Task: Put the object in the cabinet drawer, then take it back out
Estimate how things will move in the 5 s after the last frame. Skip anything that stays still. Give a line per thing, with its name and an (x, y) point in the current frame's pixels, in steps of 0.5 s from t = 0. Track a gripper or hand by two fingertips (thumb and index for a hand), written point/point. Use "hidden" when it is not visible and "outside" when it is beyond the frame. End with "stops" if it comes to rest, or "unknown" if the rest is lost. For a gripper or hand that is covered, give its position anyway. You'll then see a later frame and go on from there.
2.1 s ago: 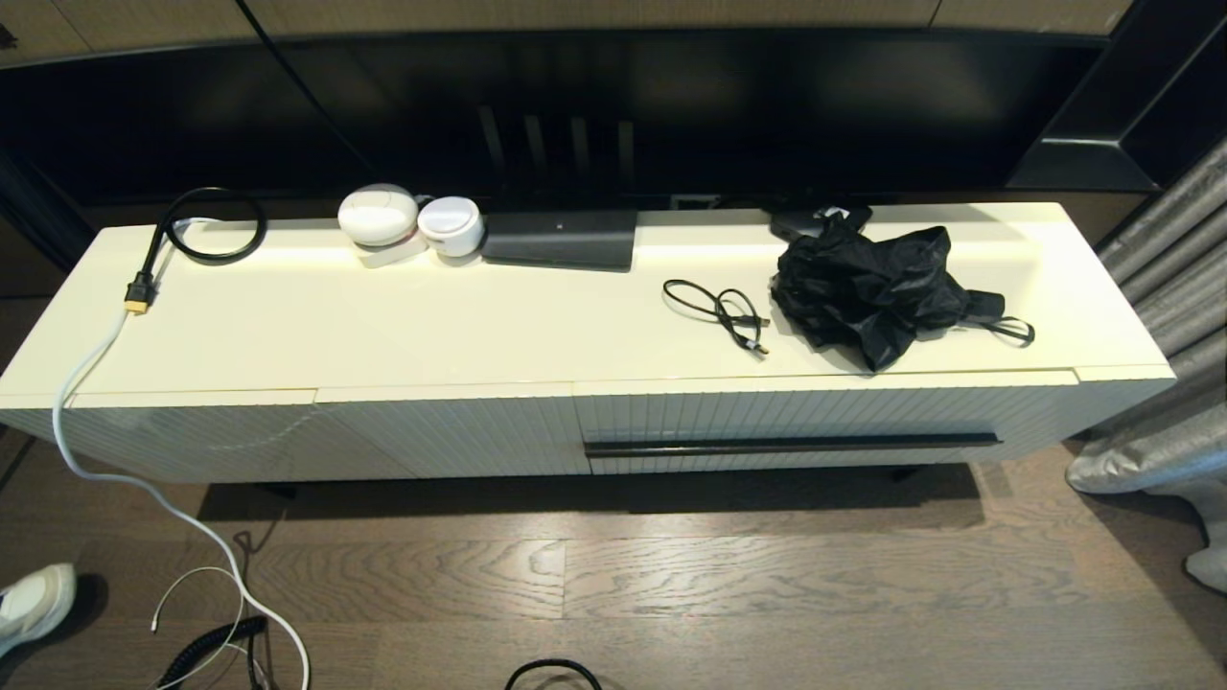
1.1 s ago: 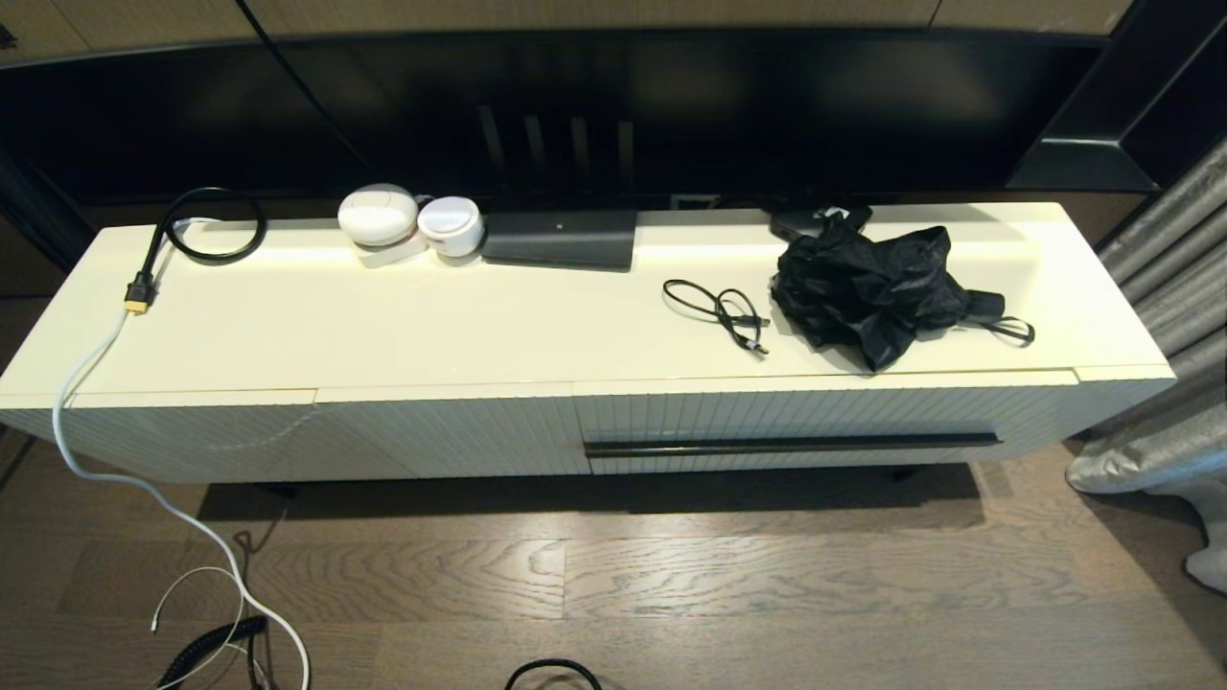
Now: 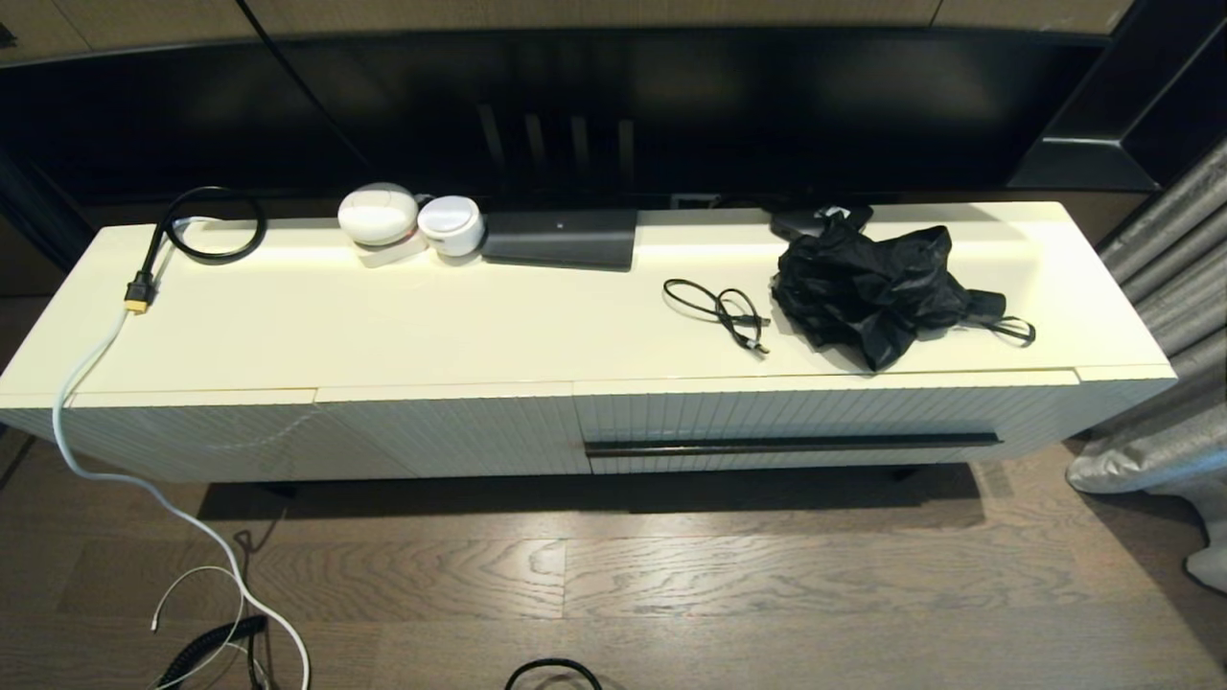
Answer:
robot's right gripper: outside (1148, 487)/(1149, 484) (934, 459)/(935, 457) (834, 472)/(835, 470) (826, 510)/(826, 508) (805, 508)/(805, 506) (806, 520)/(807, 496) (807, 544)/(806, 480) (798, 553)/(796, 478) (797, 555)/(792, 476) (790, 535)/(790, 456)

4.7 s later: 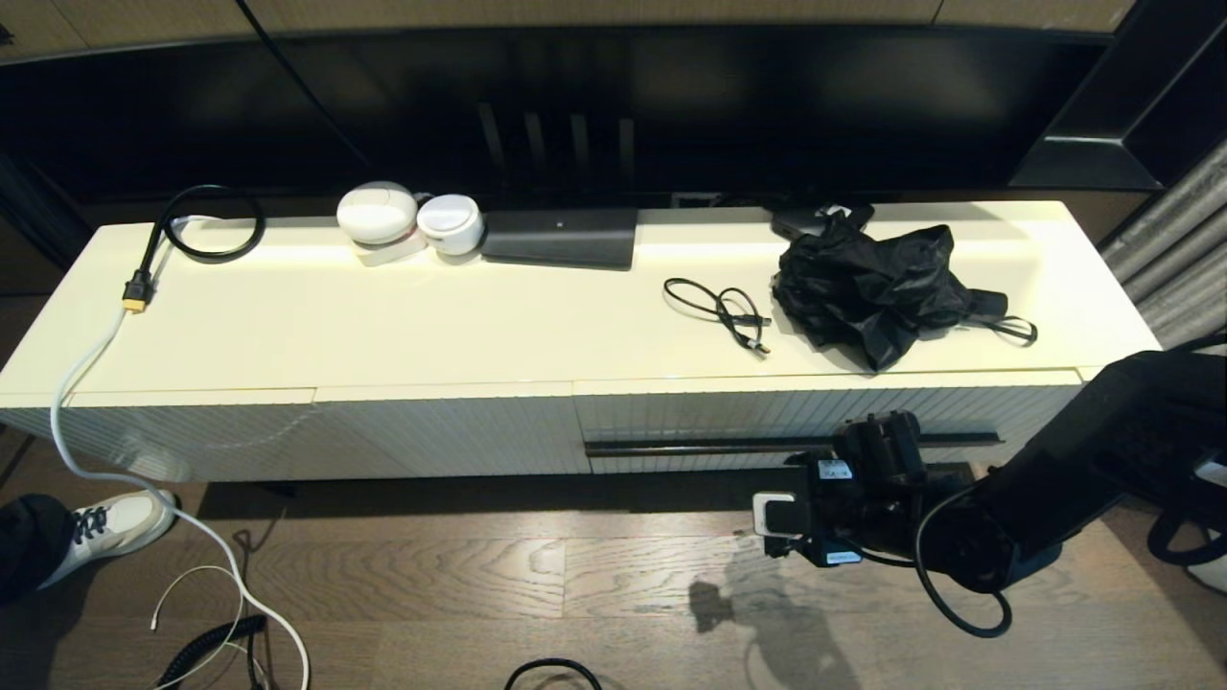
robot's right gripper: (794, 545)/(790, 466) (787, 527)/(788, 450) (781, 517)/(782, 442) (776, 515)/(778, 441) (776, 522)/(777, 447) (779, 533)/(779, 457) (784, 550)/(783, 472) (794, 573)/(791, 492) (814, 601)/(810, 515) (828, 590)/(828, 493) (896, 585)/(895, 515)

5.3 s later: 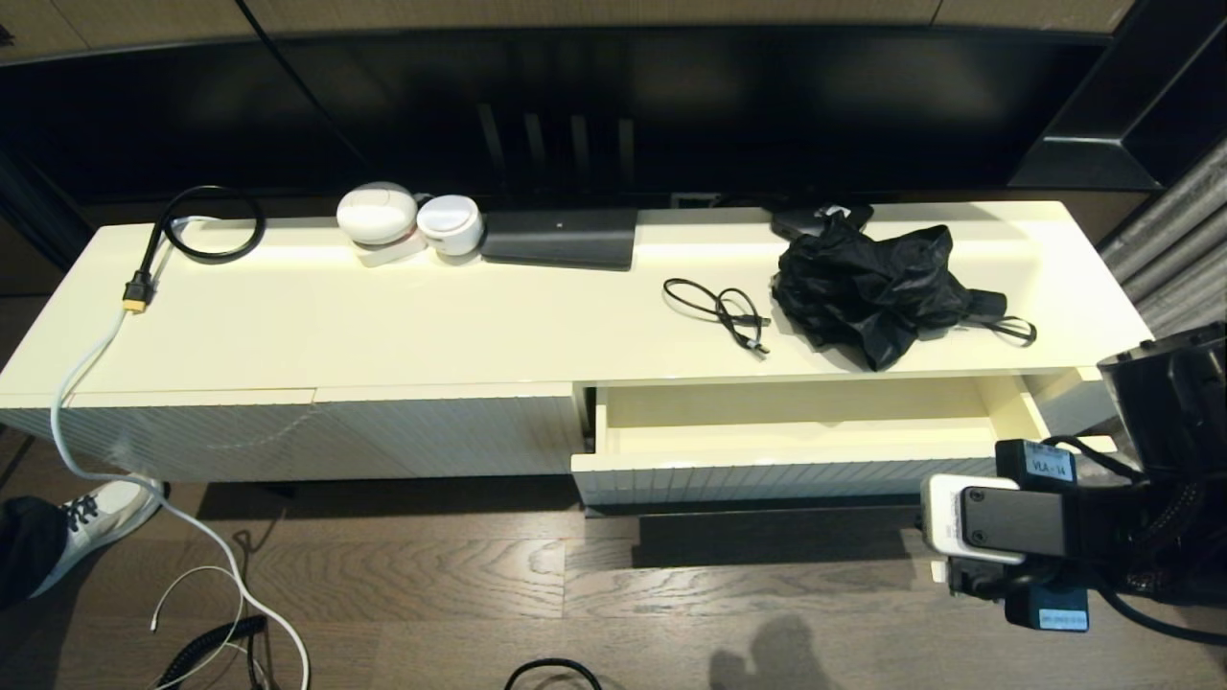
cream drawer with black handle: (819, 443) (819, 443) (819, 443) (819, 443) (819, 443) (819, 443) (819, 443) (819, 446) (821, 452) (823, 460) (827, 470)
robot's right gripper: (925, 529)/(925, 526) (887, 476)/(888, 473) (823, 437)/(823, 435) (821, 423)/(821, 421) (816, 420)/(816, 418) (810, 408)/(810, 406) (803, 420)/(803, 419) (811, 447)/(810, 445) (815, 467)/(815, 465) (827, 499)/(827, 497) (835, 527)/(834, 525)

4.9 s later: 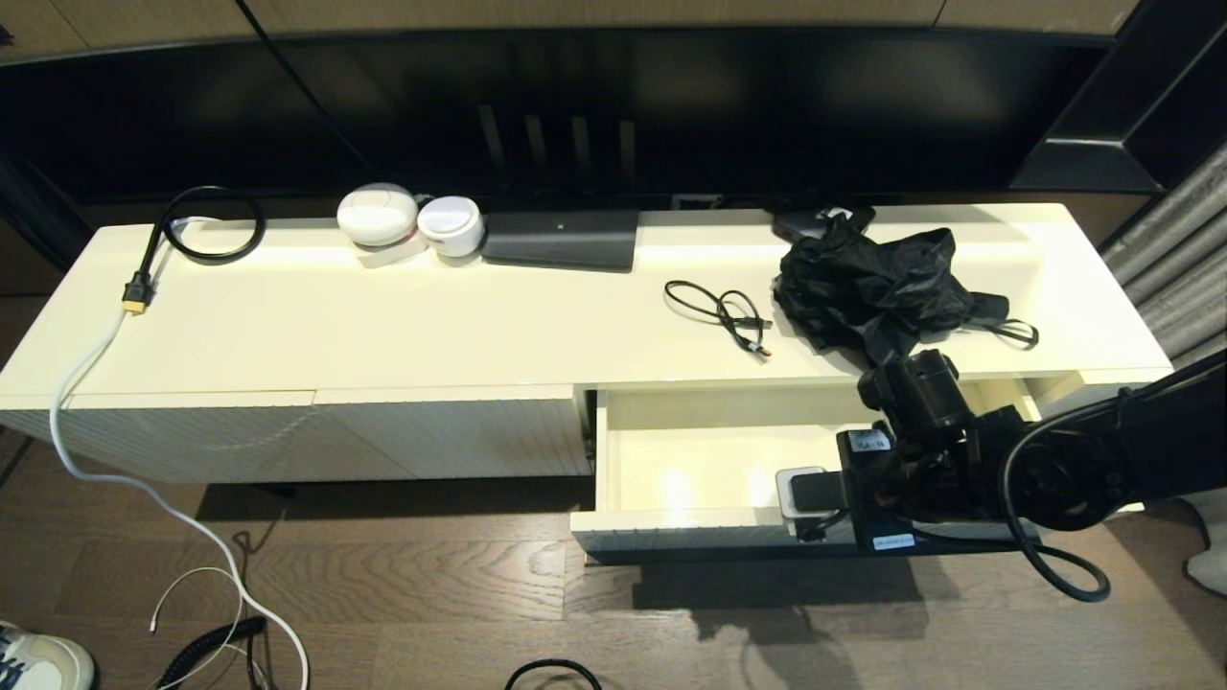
robot's right gripper: (834, 523)/(833, 521) (840, 539)/(839, 537) (855, 557)/(854, 554) (851, 489)/(851, 487) (941, 381)/(942, 379) (987, 374)/(993, 327) (942, 366)/(955, 283) (901, 347)/(919, 261) (887, 334)/(907, 248) (877, 329)/(898, 246) (871, 328)/(892, 247)

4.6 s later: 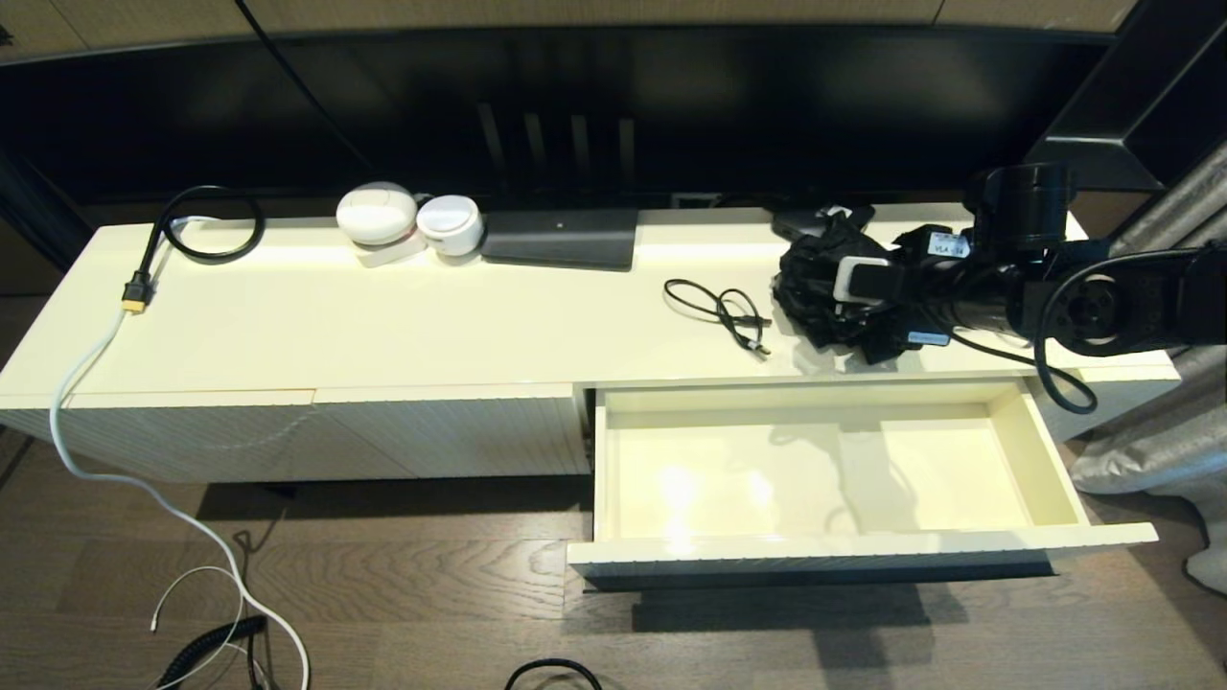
black folding umbrella: (876, 293) (875, 294) (873, 295) (879, 288) (908, 268) (902, 340) (875, 407) (832, 429) (802, 436) (792, 457) (790, 462)
robot's right gripper: (876, 329)/(897, 245) (872, 324)/(890, 254) (878, 309)/(884, 284) (885, 307)/(891, 284) (926, 277)/(934, 250) (926, 369)/(933, 339) (907, 438)/(911, 409) (856, 456)/(859, 430) (820, 456)/(821, 433) (810, 469)/(814, 418) (818, 449)/(830, 371)

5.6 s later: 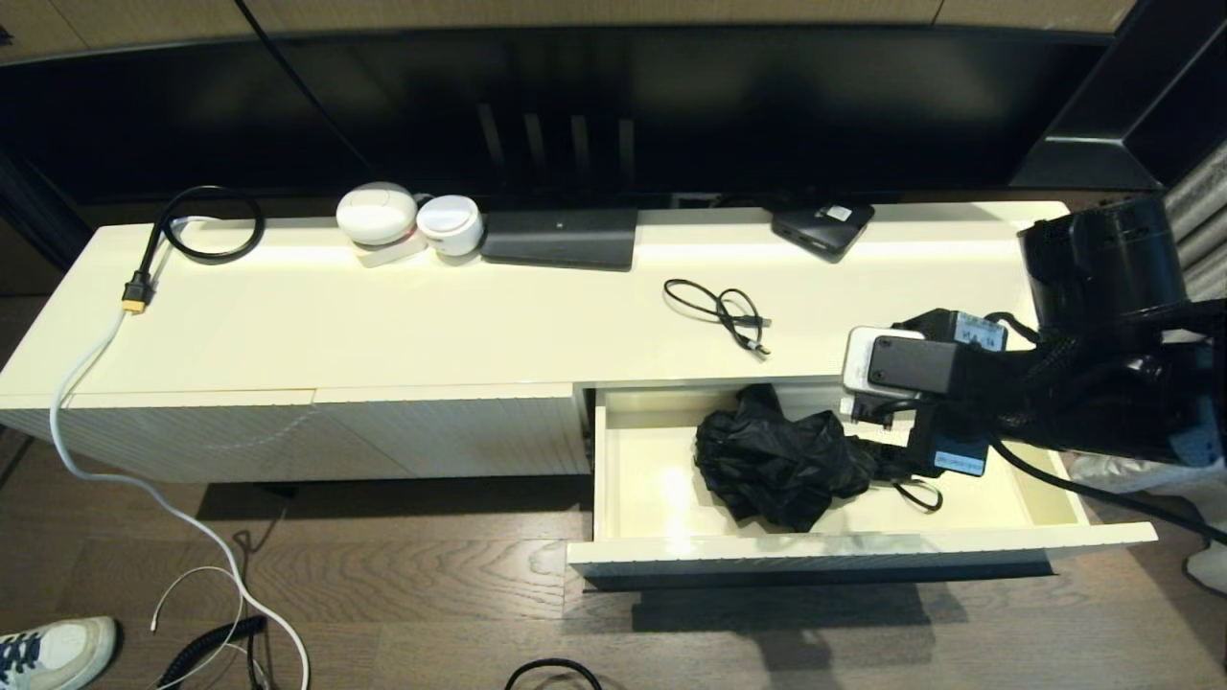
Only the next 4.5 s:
short black USB cable: (723, 312) (723, 312) (723, 312) (723, 312) (723, 312) (723, 312) (724, 311) (725, 311) (745, 306) (752, 305)
thin white charging cable: (207, 621) (207, 621) (207, 621) (142, 656) (117, 642) (114, 634) (113, 634) (111, 634) (119, 590) (144, 561)
black spiral-wrapped cable: (215, 646) (215, 646) (215, 646) (213, 646) (190, 642) (181, 640) stops
black smartphone: hidden hidden hidden hidden hidden hidden hidden hidden (12, 339) (47, 335)
human hand: outside outside (142, 573)/(167, 583) outside outside outside outside outside (2, 335)/(15, 351) (26, 337)/(64, 348)
robot's right gripper: (860, 446)/(882, 341) (819, 416)/(875, 319) (768, 392)/(851, 334) (732, 385)/(818, 345) (721, 378)/(804, 347) (717, 372)/(798, 345) (711, 368)/(791, 342) (729, 363)/(768, 350) (745, 353)/(747, 353) (752, 331)/(754, 330)

